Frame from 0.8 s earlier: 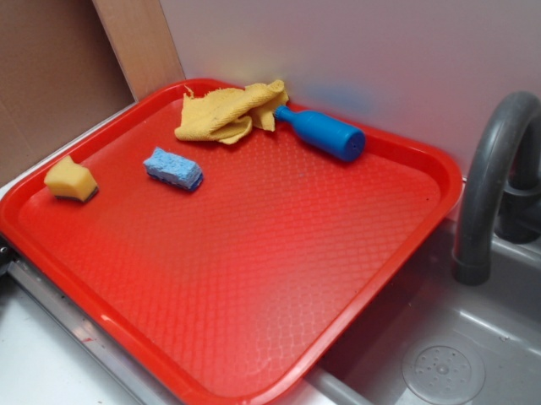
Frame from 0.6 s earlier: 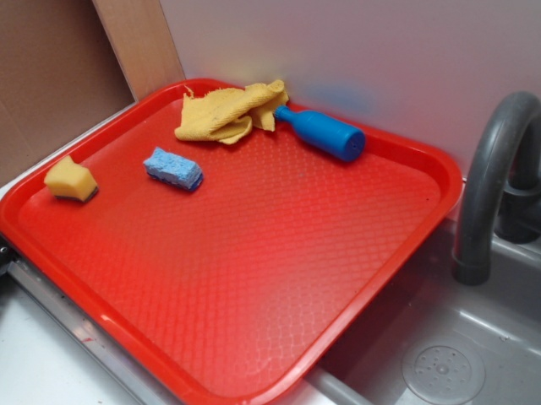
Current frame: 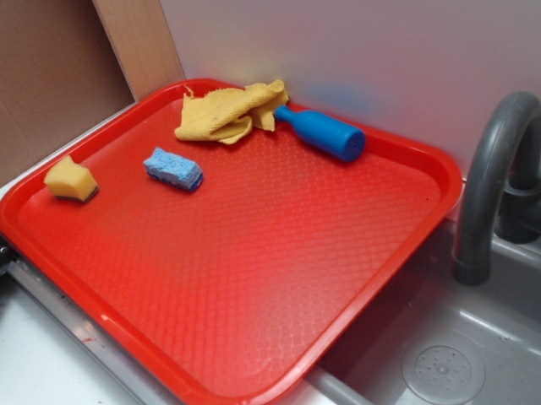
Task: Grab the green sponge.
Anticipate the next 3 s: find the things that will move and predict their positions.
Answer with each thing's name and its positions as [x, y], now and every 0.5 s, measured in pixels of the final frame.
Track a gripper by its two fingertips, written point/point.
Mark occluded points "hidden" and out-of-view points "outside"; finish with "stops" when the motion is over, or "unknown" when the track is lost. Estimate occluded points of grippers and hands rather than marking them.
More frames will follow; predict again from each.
yellow sponge with dark green scouring pad: [72, 180] [72, 180] [72, 180] [72, 180] [73, 179] [78, 177] [90, 172]
black robot gripper: outside outside outside [0, 145]/[46, 117] [32, 170]/[75, 142] [69, 193]/[106, 168] [85, 188]/[111, 170]

